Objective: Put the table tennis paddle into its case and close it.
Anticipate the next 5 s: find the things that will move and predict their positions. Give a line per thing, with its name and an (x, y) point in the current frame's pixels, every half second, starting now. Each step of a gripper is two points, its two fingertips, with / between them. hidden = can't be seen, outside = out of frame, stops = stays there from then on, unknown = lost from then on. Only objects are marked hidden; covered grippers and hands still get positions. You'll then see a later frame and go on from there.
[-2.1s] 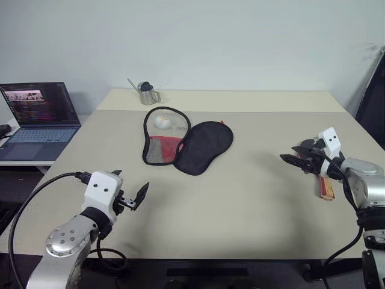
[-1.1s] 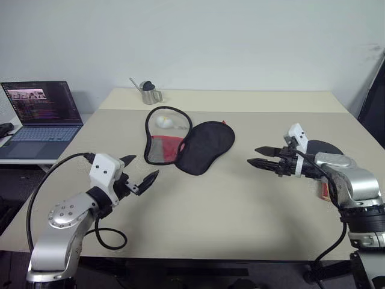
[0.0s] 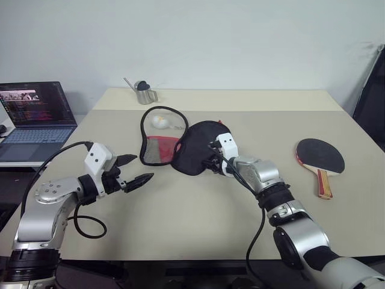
table tennis paddle: (321, 164) (321, 164) (321, 164) (321, 164) (321, 164) (321, 164) (321, 164) (321, 164) (319, 164) (316, 163) (308, 148)
red and black paddle case: (185, 141) (184, 141) (189, 144) (208, 148) (227, 151) stops
white duck zipper charm: (161, 122) (159, 123) (162, 125) (177, 128) (195, 129) stops
left gripper: (137, 156)/(154, 173) (139, 151)/(156, 169) (147, 146)/(163, 165) (165, 139)/(180, 159) (178, 138)/(191, 159) (188, 139)/(200, 161) (200, 141)/(211, 165) (212, 143)/(221, 169) (213, 143)/(222, 169) (214, 143)/(223, 169) (206, 144)/(216, 169)
right gripper: (201, 162)/(206, 153) (197, 163)/(200, 158) (214, 162)/(217, 159) (243, 162)/(245, 160) (264, 165)/(265, 163) (277, 166)/(279, 160) (292, 167)/(296, 153) (307, 167)/(313, 146) (310, 172)/(318, 160) (310, 175)/(320, 169) (307, 163)/(315, 158)

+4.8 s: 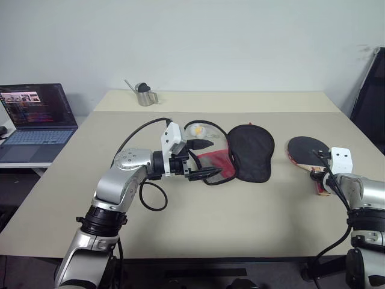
table tennis paddle: (311, 161) (304, 130) (278, 137) (252, 144) (249, 145) (250, 145) (251, 145) (252, 146) (254, 146) stops
left gripper: (214, 143)/(223, 169) (195, 145)/(206, 169) (194, 144)/(205, 167) (192, 143)/(205, 166) (192, 143)/(204, 167) (190, 144)/(202, 167) (176, 143)/(191, 161) (162, 141)/(180, 156) (166, 144)/(183, 157) (179, 148)/(196, 159) (190, 151)/(204, 162)
right gripper: (310, 174)/(319, 169) (302, 147)/(310, 143) (277, 153)/(285, 148) (251, 158)/(260, 154) (247, 159)/(255, 155) (245, 158)/(256, 150) (239, 150)/(252, 138) (233, 141)/(248, 125) (239, 161)/(251, 142) (244, 163)/(256, 144) (247, 163)/(260, 145)

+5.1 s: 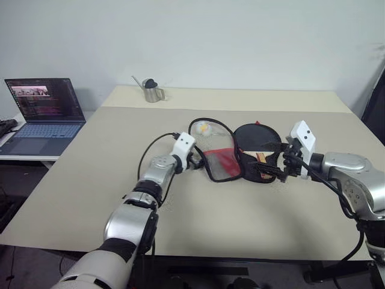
table tennis paddle: (257, 148) (256, 147) (255, 147) (254, 146) (255, 146) (252, 146) (247, 146) (244, 147) (236, 152) (220, 166) (217, 185)
red and black paddle case: (235, 151) (254, 143) (254, 146) (253, 149) (255, 150) (252, 150) (248, 150) (245, 150) (237, 155) (220, 172) (218, 192)
white duck zipper charm: (204, 129) (202, 129) (202, 129) (201, 129) (203, 129) (201, 129) (197, 130) (195, 131) (191, 132) (192, 132) (191, 145)
left gripper: (192, 152)/(205, 163) (239, 128)/(251, 138) (225, 126)/(238, 140) (211, 124)/(224, 141) (203, 124)/(218, 142) (202, 124)/(217, 142) (201, 124)/(215, 143) (192, 134)/(206, 154) (175, 160)/(186, 182) (174, 176)/(182, 200) (176, 191)/(182, 219)
right gripper: (248, 163)/(260, 145) (249, 161)/(260, 143) (254, 158)/(267, 146) (259, 155)/(275, 148) (264, 152)/(278, 139) (261, 153)/(274, 138) (254, 157)/(265, 142) (251, 159)/(255, 154) (242, 164)/(245, 162) (227, 180)/(229, 178) (225, 201)/(227, 198)

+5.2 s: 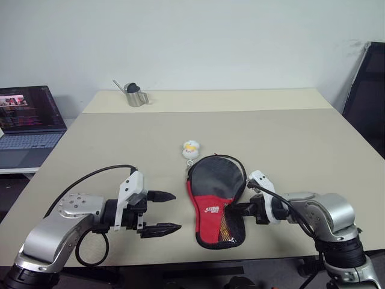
table tennis paddle: (217, 193) (217, 198) (218, 200) (220, 200) (221, 200) stops
red and black paddle case: (217, 200) (218, 206) (218, 208) (220, 208) (221, 209) stops
white duck zipper charm: (191, 149) (190, 153) (191, 154) (192, 154) (195, 154) (198, 154) (199, 153) (200, 153) (201, 154) (206, 151) (215, 147)
left gripper: (176, 197)/(182, 226) (175, 198)/(180, 227) (174, 198)/(178, 228) (173, 193)/(179, 221) (171, 170)/(183, 190) (177, 146)/(193, 158) (191, 146)/(205, 157) (196, 150)/(207, 159) (199, 153)/(205, 158) (204, 150)/(209, 154) (213, 145)/(218, 150)
right gripper: (224, 209)/(227, 206) (227, 215)/(229, 212) (229, 219)/(232, 214) (228, 210)/(235, 200) (217, 194)/(229, 176) (206, 191)/(219, 175) (205, 192)/(219, 177) (205, 193)/(220, 177) (206, 194)/(221, 178) (207, 195)/(222, 180) (206, 198)/(220, 184)

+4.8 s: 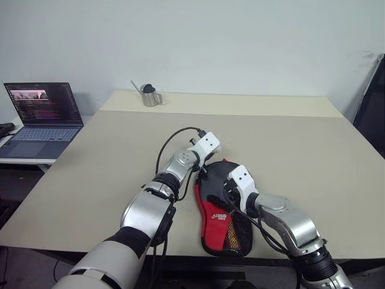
white duck zipper charm: (212, 149) (220, 143) (226, 145) (226, 147) (223, 151) (226, 151) stops
left gripper: (210, 148)/(215, 152) (218, 141)/(223, 146) (224, 140)/(231, 148) (223, 138)/(234, 151) (210, 125)/(220, 136) (199, 141)/(209, 158) (210, 164)/(220, 184) (216, 172)/(229, 194) (222, 178)/(232, 202) stops
right gripper: (207, 197)/(221, 182) (204, 200)/(219, 186) (203, 201)/(218, 186) (202, 202)/(217, 186) (202, 200)/(218, 185) (215, 189)/(231, 175) (235, 171)/(249, 157) (248, 170)/(261, 155) (223, 151)/(238, 140) (212, 149)/(225, 139) (217, 151)/(227, 143)

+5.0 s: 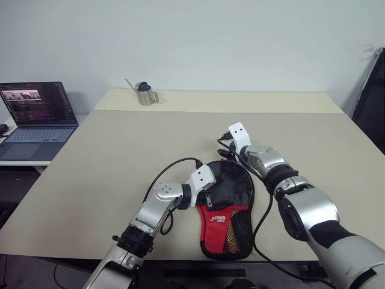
table tennis paddle: (226, 200) (226, 200) (226, 200) (228, 201) (231, 202) (235, 204) (239, 205) (241, 206) (242, 206) (241, 206) (233, 205)
red and black paddle case: (226, 209) (226, 209) (226, 209) (228, 210) (230, 211) (234, 212) (239, 214) (240, 215) (241, 216) (240, 215) (233, 214)
white duck zipper charm: (226, 150) (230, 150) (256, 150) (266, 172) (276, 194) (284, 220) (287, 243) (281, 267) (272, 282) (249, 278) (254, 270)
left gripper: (222, 179)/(232, 203) (223, 179)/(233, 203) (224, 179)/(234, 203) (226, 180)/(235, 203) (228, 181)/(237, 204) (232, 183)/(240, 207) (237, 184)/(245, 209) (239, 184)/(247, 209) (239, 185)/(247, 210) (244, 182)/(253, 208) (218, 172)/(231, 198)
right gripper: (217, 151)/(227, 143) (223, 153)/(230, 146) (248, 152)/(254, 146) (259, 172)/(266, 166) (271, 192)/(279, 186) (278, 219)/(285, 210) (281, 242)/(288, 232) (276, 268)/(283, 256) (268, 285)/(274, 272) (266, 265)/(273, 232) (255, 176)/(266, 160)

